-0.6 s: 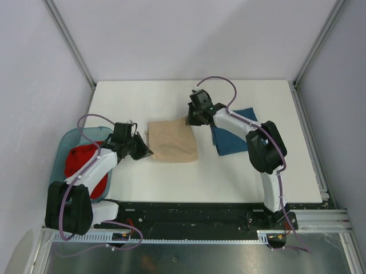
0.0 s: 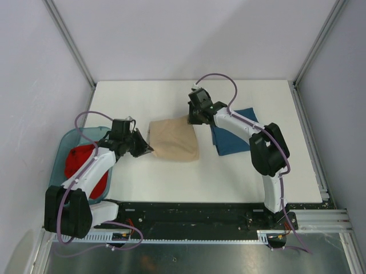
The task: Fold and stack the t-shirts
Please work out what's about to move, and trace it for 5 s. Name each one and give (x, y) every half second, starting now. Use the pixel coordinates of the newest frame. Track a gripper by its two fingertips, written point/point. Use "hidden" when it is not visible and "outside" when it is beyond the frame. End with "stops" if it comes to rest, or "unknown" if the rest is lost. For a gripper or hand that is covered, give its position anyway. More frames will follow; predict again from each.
folded tan t-shirt: (173, 140) (175, 141) (177, 142) (178, 142) (179, 143) (181, 137) (196, 131) (215, 124) (231, 125) (237, 123) (240, 124)
robot's left gripper: (152, 150)/(152, 150) (147, 160)/(152, 157) (147, 151)/(155, 146) (152, 152)/(159, 148) (159, 151)/(159, 151) (161, 145)/(161, 145) (171, 134)/(171, 134) (196, 129)/(196, 129) (212, 127)/(212, 127) (219, 126)/(219, 126) (221, 128)/(221, 128)
robot's right gripper: (190, 122)/(191, 122) (191, 121)/(192, 121) (192, 123)/(193, 124) (192, 123)/(193, 123) (193, 123)/(194, 123) (196, 118)/(197, 118) (204, 112)/(205, 112) (228, 105)/(229, 105) (246, 106)/(248, 106) (255, 105)/(256, 105) (258, 101)/(259, 101)

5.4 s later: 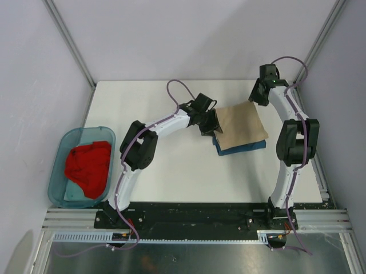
folded tan t-shirt: (241, 126) (238, 127) (238, 127) (238, 127) (238, 127) (239, 126) (248, 116) (257, 106) (264, 99) stops
folded blue t-shirt: (237, 132) (237, 132) (237, 132) (237, 132) (237, 132) (237, 132) (246, 122) (255, 112) (262, 104) stops
robot's left gripper: (214, 135)/(222, 132) (206, 135)/(215, 132) (191, 134)/(201, 131) (179, 137)/(189, 133) (178, 137)/(187, 134) (175, 137)/(184, 134) (172, 136)/(181, 132) (169, 135)/(178, 132) (169, 135)/(178, 132) (164, 136)/(177, 132) (153, 144)/(170, 142)
robot's right gripper: (253, 101)/(259, 104) (255, 107)/(264, 111) (228, 133)/(236, 136) (223, 147)/(230, 152) (215, 149)/(224, 153) (216, 150)/(224, 154) (220, 132)/(226, 138) (235, 117)/(240, 123) (241, 111)/(246, 117) (234, 117)/(243, 124) (206, 124)/(221, 130)

